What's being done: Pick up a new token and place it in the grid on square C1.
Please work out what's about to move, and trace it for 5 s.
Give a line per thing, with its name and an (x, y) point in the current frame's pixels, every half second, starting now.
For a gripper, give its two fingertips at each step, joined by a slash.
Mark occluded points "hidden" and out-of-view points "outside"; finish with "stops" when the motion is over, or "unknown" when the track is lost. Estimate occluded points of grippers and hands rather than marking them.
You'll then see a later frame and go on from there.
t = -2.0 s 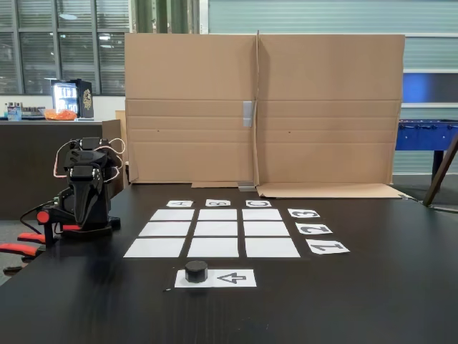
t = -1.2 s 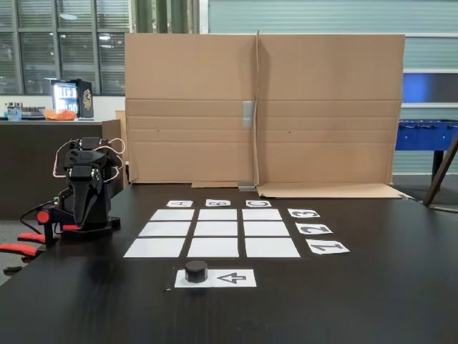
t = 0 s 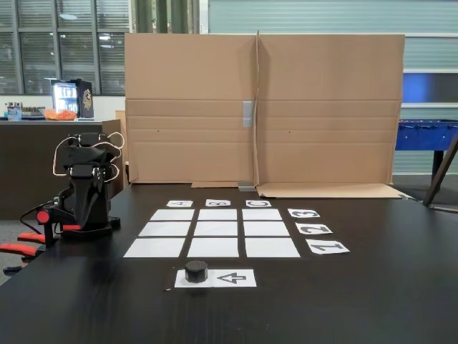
robot gripper: (82, 226)/(81, 226) (88, 206)/(87, 207) (105, 200)/(107, 192) (127, 201)/(137, 182) (164, 205)/(183, 180) (194, 218)/(227, 195) (201, 228)/(239, 211) (194, 237)/(228, 229) (187, 249)/(215, 248) (180, 257)/(205, 260) (178, 266)/(202, 272)

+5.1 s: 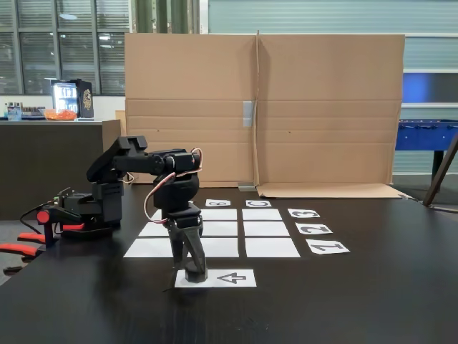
black cylindrical token: (196, 272) (194, 270) (191, 268) (189, 267) (185, 260) (197, 228) (211, 208) (226, 208) (241, 218) (256, 223) (265, 230)
robot gripper: (178, 269)/(202, 274) (180, 269)/(200, 275) (182, 269)/(197, 275) (183, 269)/(193, 275) (179, 265)/(190, 270) (190, 234)/(203, 236) (204, 215)/(219, 215) (219, 215)/(234, 213) (234, 225)/(250, 222) (248, 230)/(266, 227) (255, 235)/(274, 231)

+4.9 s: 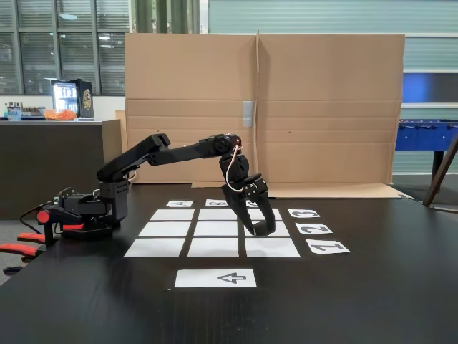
black cylindrical token: (263, 229) (269, 235) (275, 242) stops
robot gripper: (254, 235)/(273, 231) (257, 236)/(281, 231) (260, 238)/(289, 230) (263, 208)/(293, 190) (236, 170)/(261, 137) (171, 151)/(177, 109) (117, 165)/(113, 132) (90, 191)/(86, 178) (74, 212)/(72, 212) (78, 224)/(77, 225) (76, 225)/(74, 226)

